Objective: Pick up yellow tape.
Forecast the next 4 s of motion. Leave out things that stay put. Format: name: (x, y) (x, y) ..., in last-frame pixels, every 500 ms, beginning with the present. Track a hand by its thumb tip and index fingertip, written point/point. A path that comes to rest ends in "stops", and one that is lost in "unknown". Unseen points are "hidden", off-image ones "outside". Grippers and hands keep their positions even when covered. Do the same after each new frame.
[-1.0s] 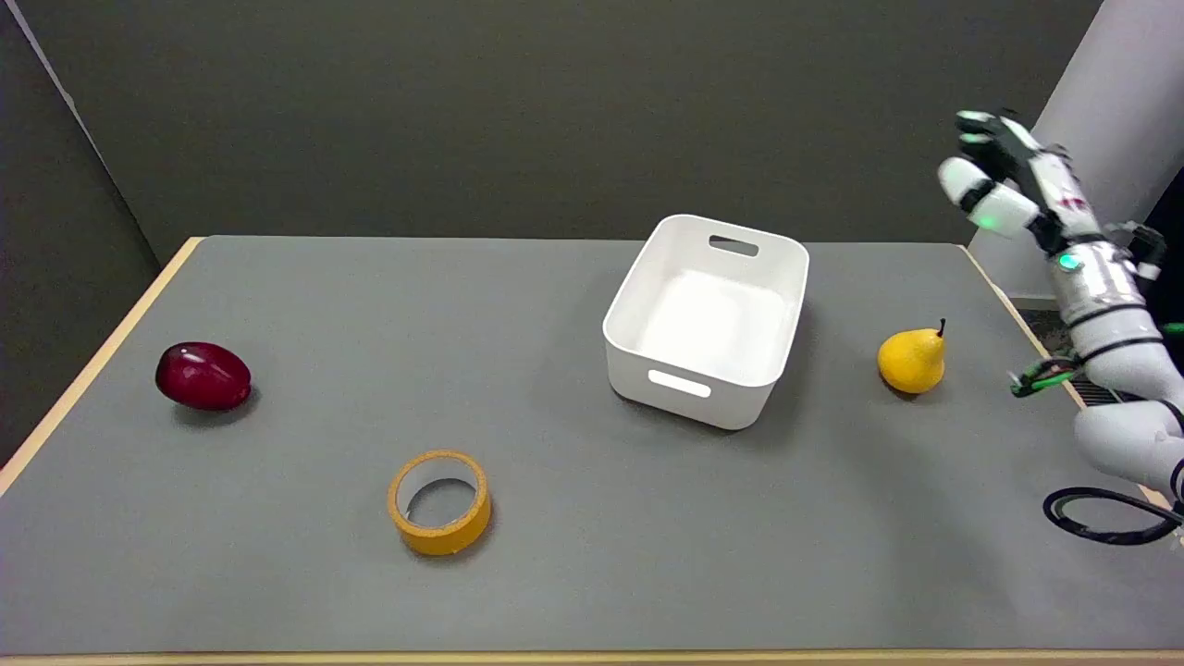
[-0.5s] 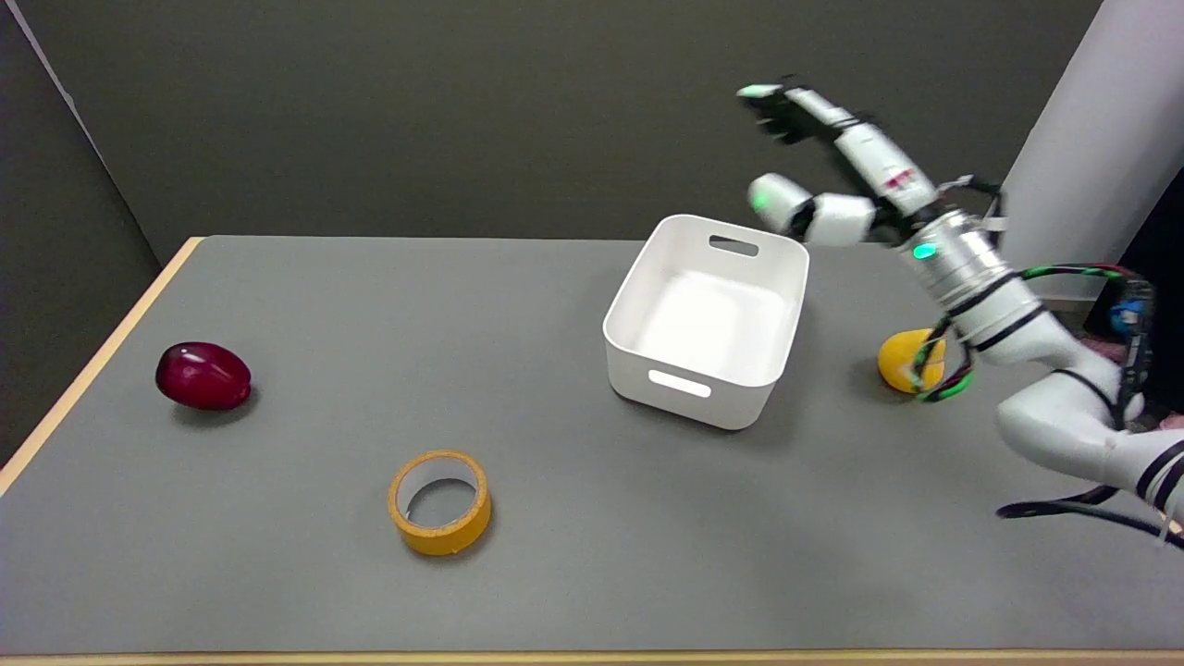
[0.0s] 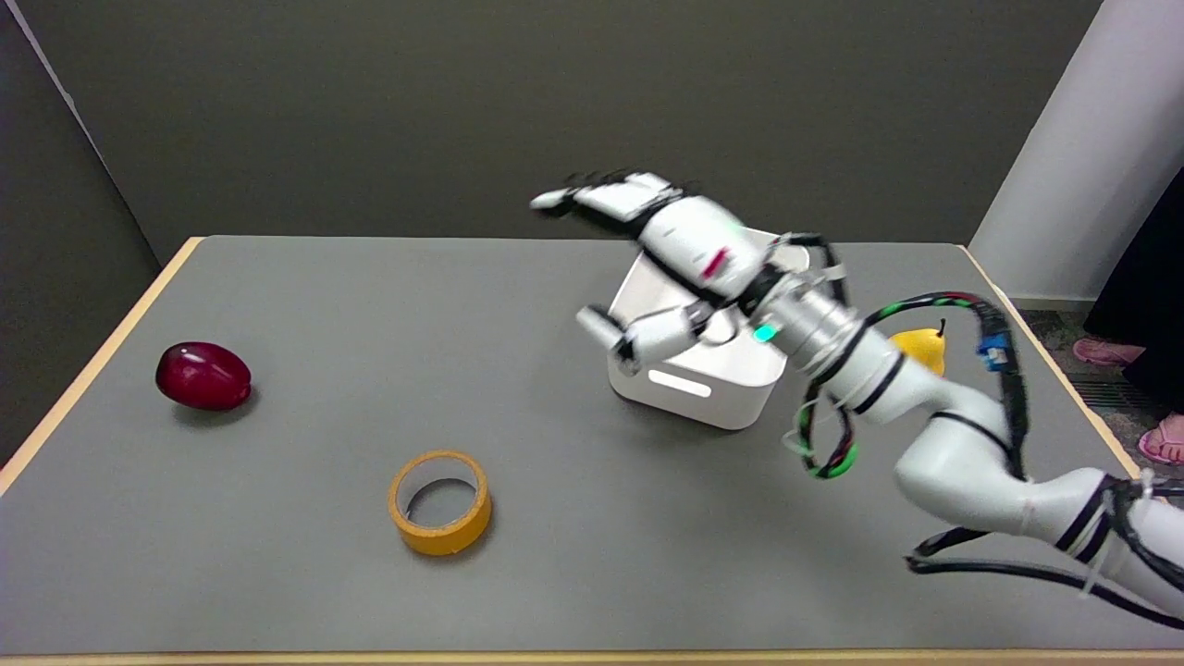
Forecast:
white five-fingered robot hand: (581, 314)/(533, 204) (461, 407)/(379, 276) (454, 465)/(366, 353) (446, 524)/(354, 429) (435, 561)/(340, 477) (421, 564)/(333, 482) (424, 563)/(349, 485) (428, 562)/(366, 488) (431, 561)/(379, 490)

